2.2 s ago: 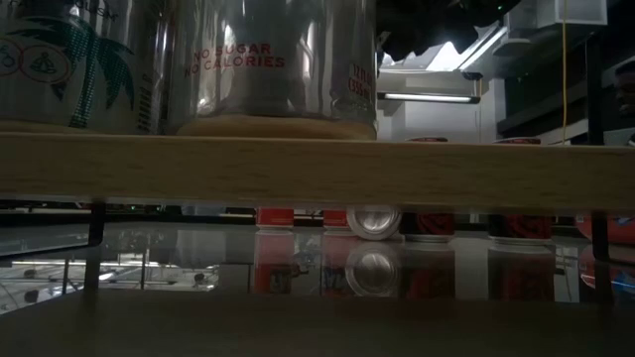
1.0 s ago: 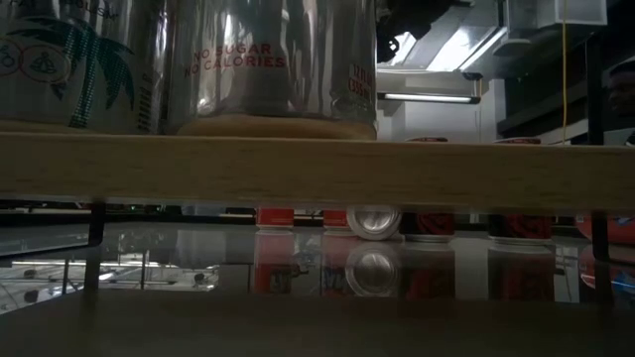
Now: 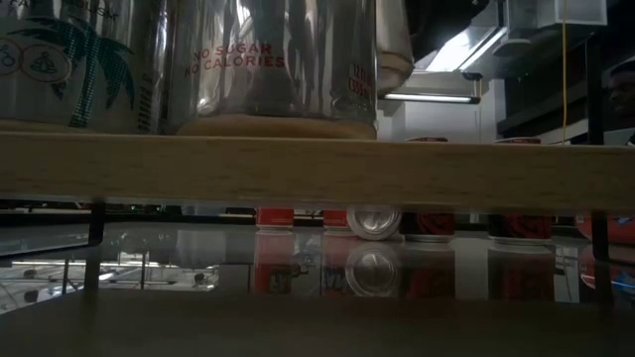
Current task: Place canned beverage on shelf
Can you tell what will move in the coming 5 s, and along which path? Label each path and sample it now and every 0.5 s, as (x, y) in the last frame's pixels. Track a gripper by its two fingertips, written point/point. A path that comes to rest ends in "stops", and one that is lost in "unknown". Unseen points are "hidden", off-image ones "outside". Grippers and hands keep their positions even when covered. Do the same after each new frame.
silver Diet Coke can: (363, 12) (345, 25) (327, 30) hidden (364, 49) (396, 57) (383, 69) (382, 71) (383, 71) stops
black robot gripper: (317, 0)/(409, 0) (300, 10)/(391, 10) (283, 25)/(373, 25) (283, 39)/(373, 39) (315, 49)/(408, 50) (347, 63)/(445, 68) (341, 85)/(443, 94) (339, 89)/(443, 99) stops

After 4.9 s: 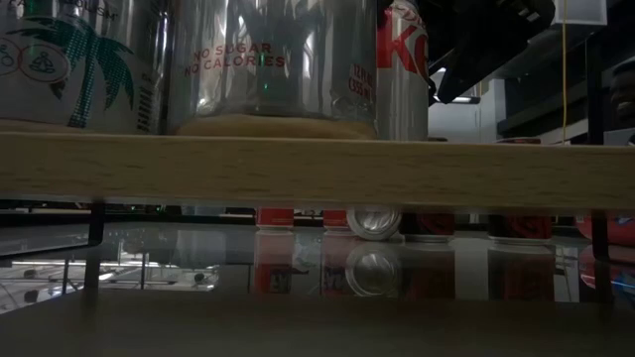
silver Diet Coke can: (385, 75) (387, 76) (387, 76) (387, 76) (377, 73) (357, 63) (347, 58) stops
black robot gripper: (339, 89)/(443, 99) (339, 89)/(443, 99) (327, 91)/(423, 99) (322, 98)/(417, 107) (317, 109)/(412, 119) (305, 111)/(402, 121) (298, 117)/(401, 128) (298, 123)/(408, 136) (312, 111)/(454, 114) (325, 101)/(477, 100) (312, 102)/(446, 109)

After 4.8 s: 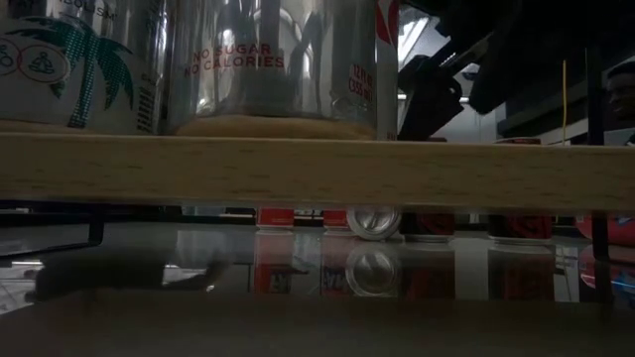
silver Diet Coke can: (347, 58) (347, 58) hidden hidden (210, 55) stops
black robot gripper: (327, 104)/(478, 109) (288, 99)/(399, 109) (233, 74)/(347, 79) (203, 60)/(319, 63) (173, 46)/(291, 47) (179, 35)/(298, 35) (222, 84)/(319, 87) (262, 128)/(342, 132) (288, 155)/(362, 157) (297, 169)/(370, 171) (302, 183)/(372, 184)

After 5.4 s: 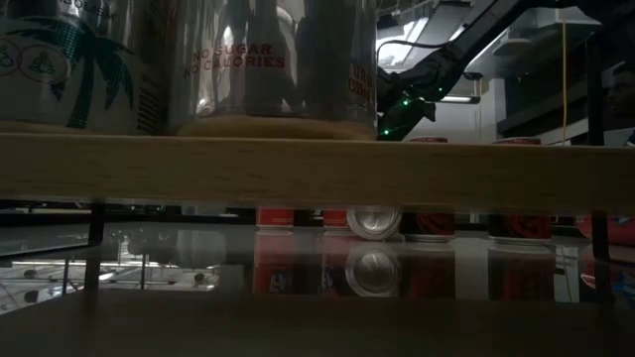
red strawberry Fanta can: (341, 188) (341, 188) (337, 187) hidden hidden (368, 4) (409, 0) (436, 0) (435, 0) (440, 9) (445, 18)
black robot gripper: (306, 193)/(373, 193) (316, 193)/(365, 193) (316, 190)/(358, 190) (309, 112)/(355, 112) (309, 40)/(359, 40) (332, 0)/(385, 0) outside outside outside outside outside

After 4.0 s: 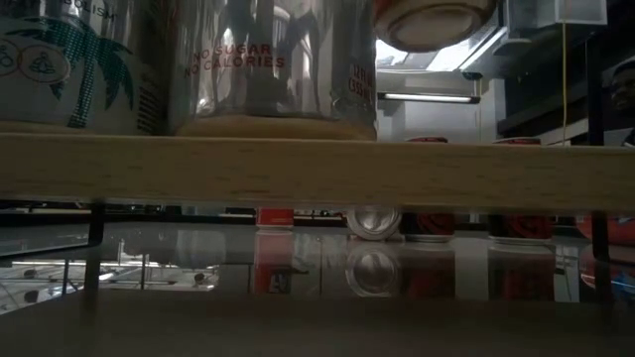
red strawberry Fanta can: (435, 0) (440, 9) (445, 18) (448, 26) (445, 31) (446, 36) (450, 40) (449, 42) (418, 56) hidden hidden
black robot gripper: outside outside outside outside outside (372, 0)/(531, 0) (375, 0)/(534, 0) (375, 0)/(532, 0) (345, 32)/(439, 34) (322, 48)/(392, 51) (306, 55)/(375, 56)

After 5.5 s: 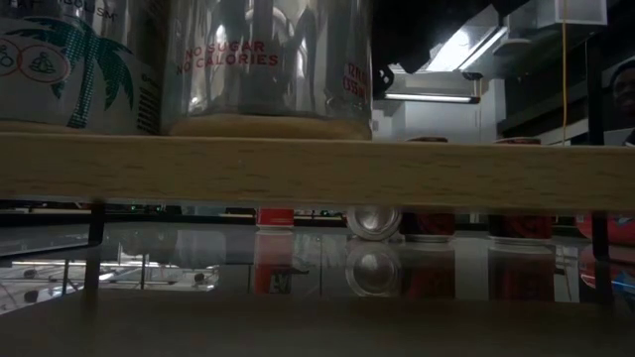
red strawberry Fanta can: hidden hidden (342, 81) (342, 81) (346, 83) (351, 84) stops
black robot gripper: (293, 60)/(362, 60) (295, 60)/(365, 60) (302, 58)/(373, 58) (304, 58)/(375, 58) (306, 55)/(378, 55) (310, 52)/(381, 52) (310, 50)/(382, 50) (311, 49)/(382, 49) (312, 48)/(383, 48) (310, 37)/(382, 37) (311, 29)/(384, 29)

